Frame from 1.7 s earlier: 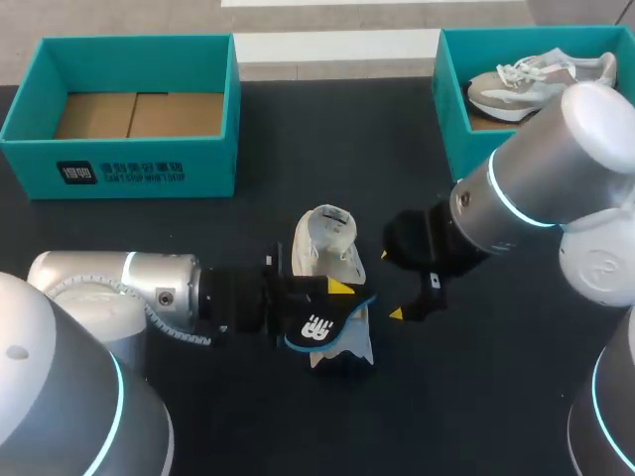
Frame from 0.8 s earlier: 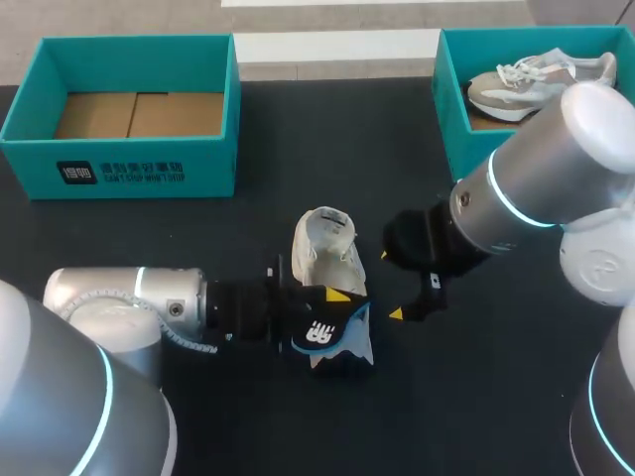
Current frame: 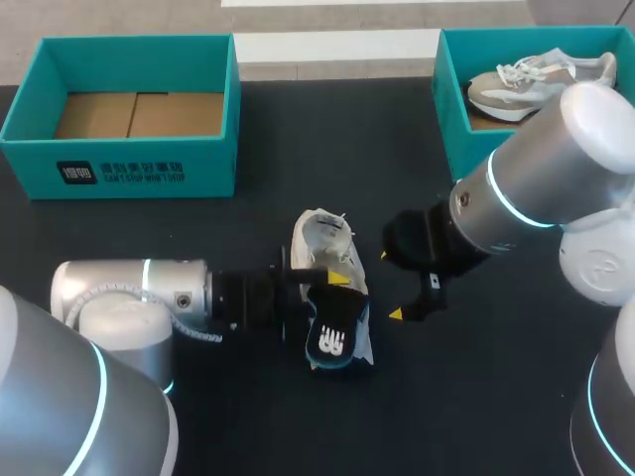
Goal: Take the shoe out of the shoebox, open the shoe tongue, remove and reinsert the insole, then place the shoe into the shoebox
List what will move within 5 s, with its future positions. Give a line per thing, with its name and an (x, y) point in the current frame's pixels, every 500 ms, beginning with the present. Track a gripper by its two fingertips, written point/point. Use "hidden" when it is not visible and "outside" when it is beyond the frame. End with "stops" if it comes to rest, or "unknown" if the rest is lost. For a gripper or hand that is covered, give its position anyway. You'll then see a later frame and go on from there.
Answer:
black insole with blue edge: (335, 323) (336, 318) (336, 313) (337, 302) (338, 296) (338, 292) (338, 285) stops
robot's left gripper: (349, 290)/(349, 303) (349, 276)/(349, 303) (334, 301)/(334, 316) (336, 304)/(336, 308) (339, 293)/(340, 304) (343, 302)/(343, 306) (341, 294)/(341, 297) (339, 283)/(341, 306) (343, 307)/(343, 310) (342, 294)/(342, 303) (343, 299)/(343, 309)

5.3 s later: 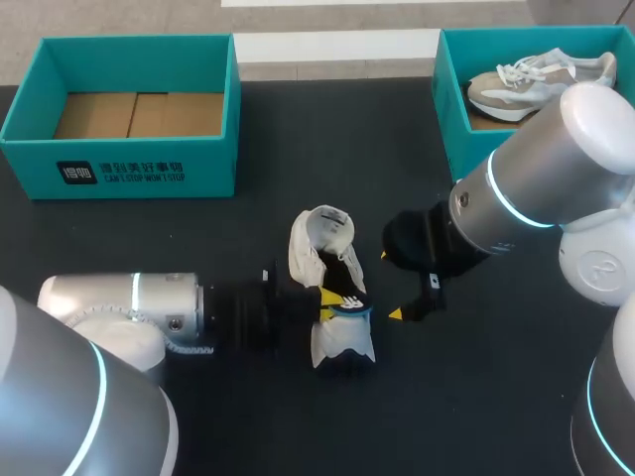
robot's left gripper: (342, 306)/(342, 309) (342, 290)/(342, 309) (344, 310)/(344, 313) (342, 304)/(341, 314) (332, 268)/(331, 320) (319, 251)/(309, 308) (322, 227)/(295, 280) (327, 226)/(292, 274) (325, 230)/(289, 276) (326, 226)/(284, 259) (317, 248)/(307, 251)
robot's right gripper: (395, 318)/(388, 266) (395, 318)/(388, 266) (395, 318)/(388, 266) (395, 318)/(388, 266) (395, 318)/(388, 266) (395, 318)/(388, 266) (395, 318)/(388, 266) (423, 290)/(414, 239) (479, 265)/(461, 218) (499, 248)/(479, 201) (498, 249)/(478, 202)

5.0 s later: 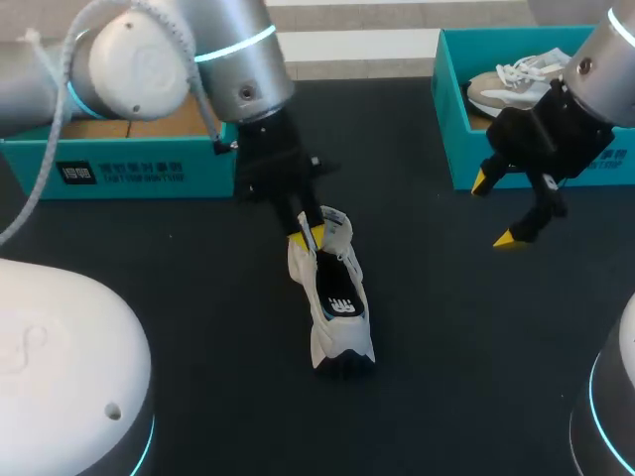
robot's left gripper: (318, 247)/(306, 252) (312, 257)/(311, 257) (329, 292)/(328, 293) (337, 301)/(336, 301) (344, 304)/(343, 304) (345, 321)/(344, 321) (351, 320)/(350, 320) (346, 338)/(345, 338) (338, 291)/(337, 291) (343, 283)/(317, 286) (352, 285)/(299, 290)

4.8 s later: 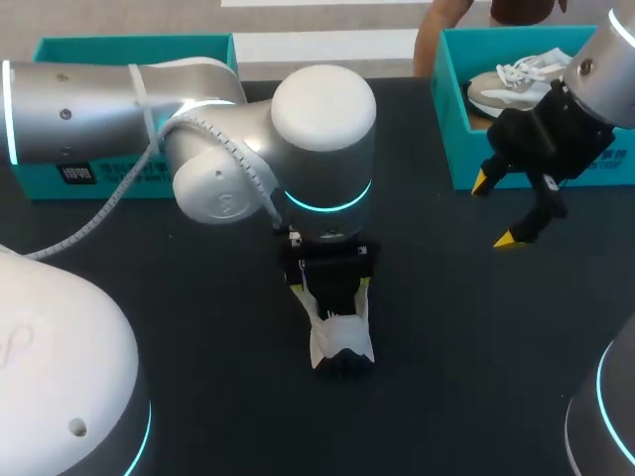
robot's left gripper: (354, 283)/(305, 289) (353, 278)/(299, 284) (347, 242)/(293, 245) (339, 231)/(306, 232) (341, 250)/(317, 250) (344, 261)/(326, 261) (333, 276)/(327, 277) (334, 268)/(307, 279) (340, 264)/(292, 293) (320, 282)/(290, 328) (303, 280)/(302, 333)

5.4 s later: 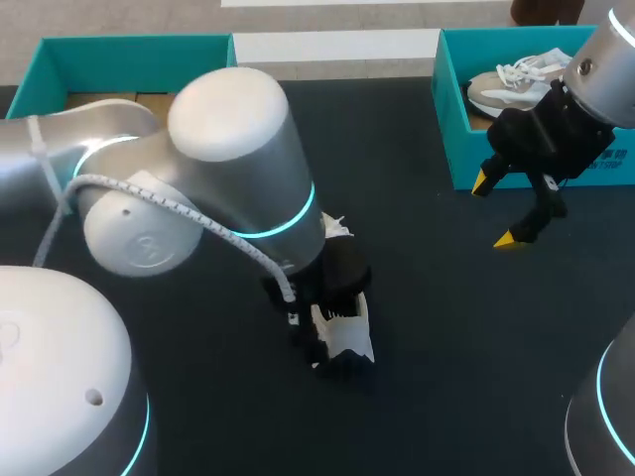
white sneaker with black logo: (333, 292) (333, 292) (333, 292) (332, 292) (331, 278) (332, 243) (316, 157) (307, 144) (237, 113) (167, 83) (93, 53)
robot's left gripper: (313, 305)/(319, 359) (332, 315)/(343, 367) (341, 328)/(348, 381) (343, 351)/(346, 377) (340, 360)/(341, 369) (317, 309)/(314, 318) (289, 225)/(284, 233) (281, 210)/(275, 218) (225, 176)/(217, 183) (127, 140)/(117, 145) (32, 100)/(22, 105)

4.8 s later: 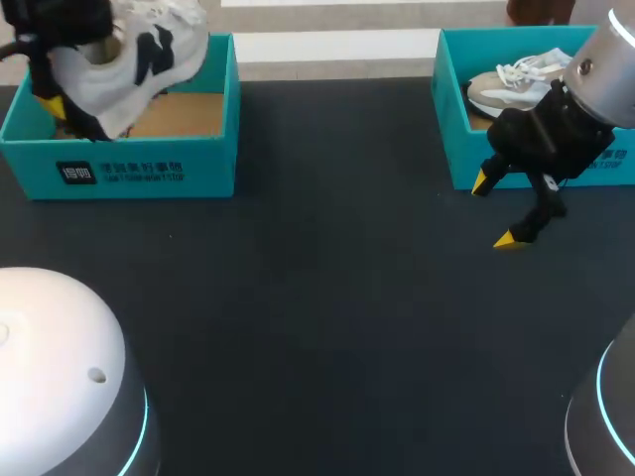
white sneaker with black logo: (125, 64) (55, 44) (52, 42) (16, 29) (13, 27) (26, 34) (32, 40) (40, 49) (58, 71) (80, 74) (99, 72)
robot's left gripper: (73, 115)/(62, 121) outside outside outside outside outside outside outside outside outside (16, 75)/(5, 73)

